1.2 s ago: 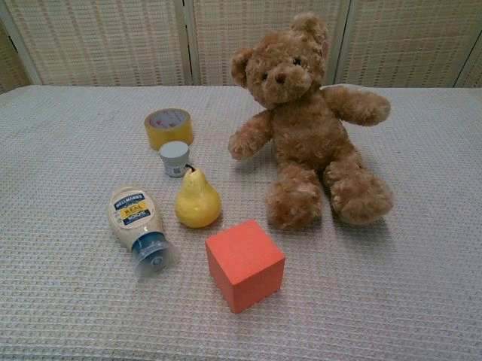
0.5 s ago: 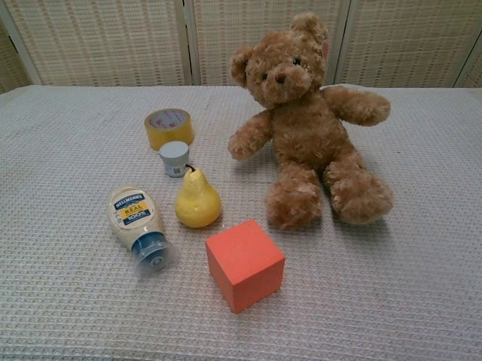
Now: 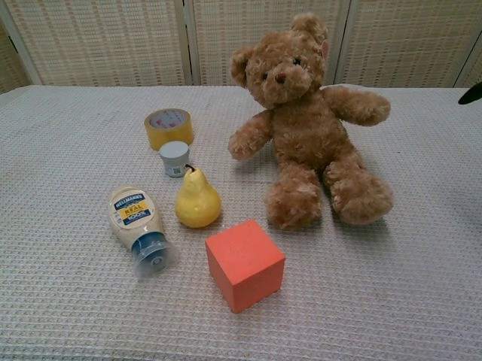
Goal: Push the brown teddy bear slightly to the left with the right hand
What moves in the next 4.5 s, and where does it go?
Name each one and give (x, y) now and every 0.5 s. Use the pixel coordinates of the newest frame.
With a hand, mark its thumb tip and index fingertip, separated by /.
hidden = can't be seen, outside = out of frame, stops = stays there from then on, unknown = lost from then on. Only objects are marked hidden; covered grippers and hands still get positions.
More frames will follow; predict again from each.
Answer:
brown teddy bear: (309, 126) (309, 126) (309, 126) (309, 126) (309, 127) (305, 127) (305, 127) (303, 128) (299, 127) (299, 127)
right robot hand: (480, 144)/(459, 102) (437, 127)/(411, 85) (409, 129)/(390, 86) (383, 132)/(371, 94) (376, 126)/(371, 102) (373, 123)/(371, 100) (373, 126)/(371, 103) (375, 118)/(375, 99) (379, 105)/(382, 92) (380, 118)/(383, 106)

